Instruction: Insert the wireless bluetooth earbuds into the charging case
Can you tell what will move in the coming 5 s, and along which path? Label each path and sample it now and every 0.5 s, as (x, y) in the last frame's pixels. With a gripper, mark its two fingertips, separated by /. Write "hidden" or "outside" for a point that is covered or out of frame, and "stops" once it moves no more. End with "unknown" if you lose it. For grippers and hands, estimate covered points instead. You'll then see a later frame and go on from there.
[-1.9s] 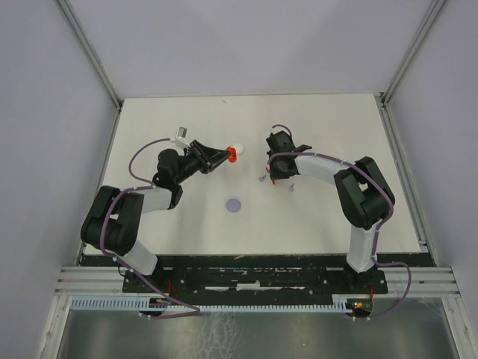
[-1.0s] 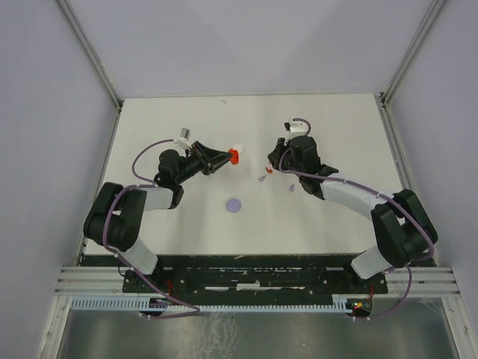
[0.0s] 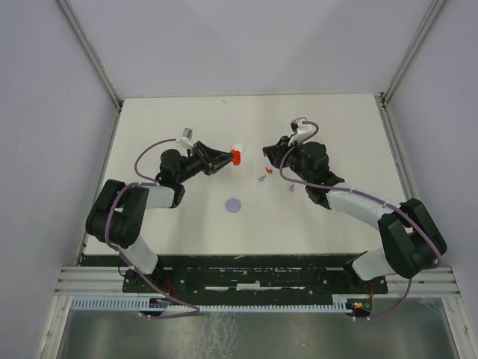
orange charging case: (236, 157) (236, 157) (237, 157) (237, 154) (237, 156) (237, 156) (243, 158) (247, 155) stops
first orange earbud: (264, 153) (264, 153) (265, 154) (269, 153) (270, 155) (270, 155) (265, 149) (257, 146) (252, 147) stops
robot's left gripper: (233, 157)/(234, 155) (233, 157)/(234, 155) (234, 157)/(234, 155) (233, 155)/(234, 153) (234, 156)/(234, 154) (234, 156)/(234, 154) (240, 158)/(240, 156) (244, 155)/(243, 152) (244, 153)/(243, 150) stops
robot's right gripper: (264, 148)/(267, 148) (264, 148)/(267, 147) (263, 147)/(266, 146) (270, 147)/(273, 147) (271, 149)/(274, 149) (271, 149)/(274, 149) (265, 143)/(268, 143) (256, 141)/(258, 140) (249, 143)/(252, 141) stops

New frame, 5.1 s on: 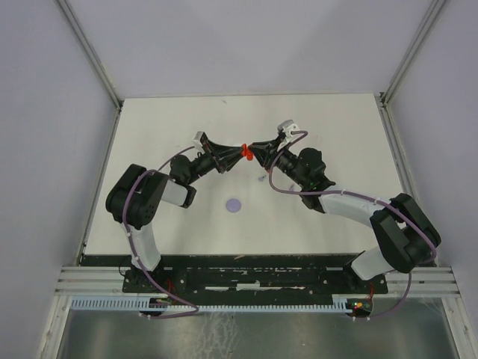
orange charging case: (247, 152) (248, 149) (249, 148) (250, 146) (253, 143) (266, 144) (281, 145) (291, 147) (283, 153) (258, 154) (253, 158)
first orange earbud: (251, 148) (252, 147) (252, 145) (255, 143) (258, 141) (270, 143) (286, 145) (296, 147) (288, 153) (263, 154) (258, 159)
robot's left gripper: (245, 151)/(243, 148) (245, 149)/(243, 146) (245, 147)/(243, 144) (246, 146)/(244, 143) (250, 143)/(249, 140) (263, 146)/(263, 143) (274, 139)/(274, 136) (286, 146)/(286, 143) (280, 154)/(281, 151) (254, 154)/(255, 151) (248, 157)/(249, 155)
robot's right gripper: (250, 146)/(252, 144) (251, 149)/(253, 147) (250, 152)/(264, 143) (271, 139)/(294, 134) (298, 150)/(326, 149) (332, 168)/(361, 171) (338, 176)/(369, 178) (343, 174)/(375, 178) (317, 176)/(347, 175) (284, 168)/(309, 161) (269, 158)/(292, 150)

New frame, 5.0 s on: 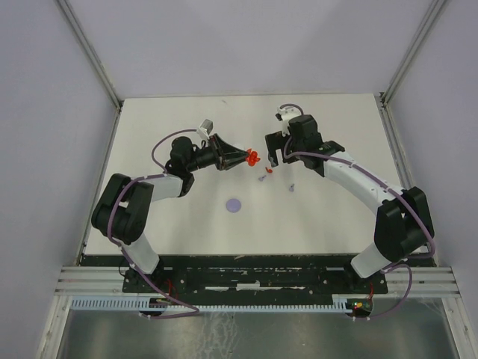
orange charging case: (252, 158) (252, 159) (252, 159) (252, 159) (240, 158) stops
first orange earbud: (258, 159) (258, 161) (256, 160) (254, 158) (243, 156) stops
robot's left gripper: (248, 157)/(249, 155) (249, 158)/(249, 156) (249, 158)/(249, 156) (248, 159)/(249, 157) (237, 158)/(237, 156) stops
robot's right gripper: (269, 157)/(292, 149) (262, 158)/(283, 149) (257, 161)/(277, 152) (256, 165)/(276, 155) (265, 167)/(285, 160) (267, 171)/(286, 165) (270, 175)/(288, 169) (273, 168)/(291, 163) (271, 163)/(289, 159) (266, 163)/(280, 159) (262, 165)/(273, 162)

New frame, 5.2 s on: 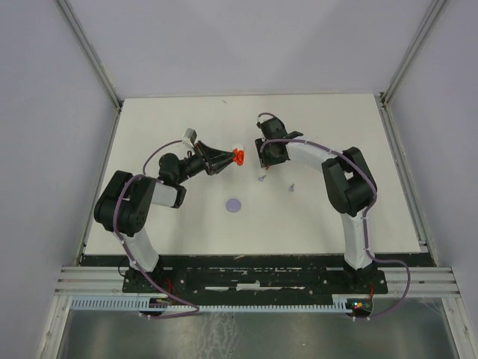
orange charging case: (238, 156) (238, 156) (238, 157) (238, 157) (239, 157) (243, 158) (247, 159) stops
first orange earbud: (241, 153) (241, 153) (240, 154) (240, 154) (241, 155) (246, 156) (249, 157) stops
second orange earbud: (267, 166) (267, 166) (268, 166) (268, 167) (268, 162) (265, 148) (260, 143) (256, 149) (252, 153) stops
robot's left gripper: (235, 156)/(235, 154) (235, 156)/(234, 154) (235, 157)/(234, 154) (234, 157)/(234, 154) (234, 157)/(234, 155) (240, 160)/(239, 157) (244, 159)/(244, 156) stops
robot's right gripper: (263, 165)/(272, 163) (263, 164)/(271, 162) (265, 165)/(271, 163) (266, 164)/(269, 163) (269, 153)/(272, 152) (267, 149)/(269, 148) (257, 145)/(259, 143) (251, 152)/(252, 149) (250, 155)/(251, 152) stops

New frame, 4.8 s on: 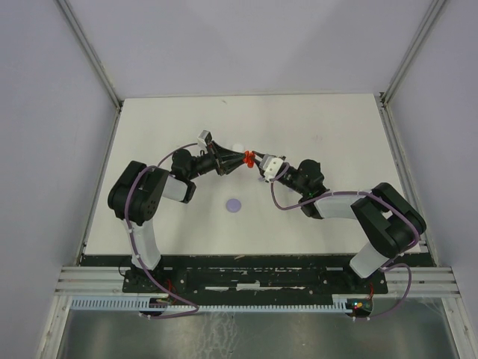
orange charging case: (249, 159) (250, 157) (250, 157) (250, 157) (250, 156) (250, 156) (244, 155) (240, 157) stops
first orange earbud: (251, 156) (252, 155) (253, 155) (253, 155) (253, 154) (253, 154) (246, 152) (243, 154) stops
robot's left gripper: (247, 159)/(246, 156) (247, 158)/(246, 155) (247, 156)/(247, 153) (247, 156)/(247, 153) (247, 156)/(247, 153) (247, 156)/(247, 153) (240, 156)/(240, 152) (236, 158)/(236, 155) stops
robot's right gripper: (249, 156)/(251, 153) (250, 156)/(251, 153) (251, 155)/(253, 151) (251, 155)/(253, 151) (251, 156)/(255, 150) (252, 156)/(256, 149) (265, 134)/(279, 127) (257, 157)/(272, 151) (254, 159)/(268, 155) (250, 156)/(264, 152) (252, 155)/(265, 151)

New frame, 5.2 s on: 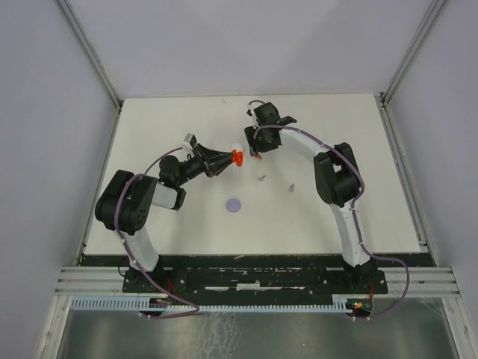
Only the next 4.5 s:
orange charging case: (238, 157) (237, 157) (237, 157) (236, 157) (236, 157) (236, 157) (239, 157) (246, 157) stops
first orange earbud: (240, 154) (239, 154) (239, 154) (239, 154) (239, 154) (238, 154) (242, 154) (249, 154) stops
second orange earbud: (258, 156) (258, 156) (259, 156) (259, 156) (259, 156) (262, 156) (265, 156) hidden (258, 137) (254, 144)
robot's left gripper: (234, 157)/(233, 154) (234, 157)/(233, 154) (234, 157)/(233, 154) (233, 156)/(232, 153) (233, 157)/(232, 154) (232, 157)/(231, 154) (233, 157)/(232, 154) (243, 157)/(243, 154) stops
robot's right gripper: (252, 154)/(264, 151) (253, 155)/(264, 152) (254, 156)/(263, 152) (254, 157)/(261, 154) (255, 156)/(261, 153) (256, 155)/(259, 154) (264, 144)/(267, 143) (263, 132)/(266, 130) (256, 137)/(258, 135) (251, 146)/(253, 143)

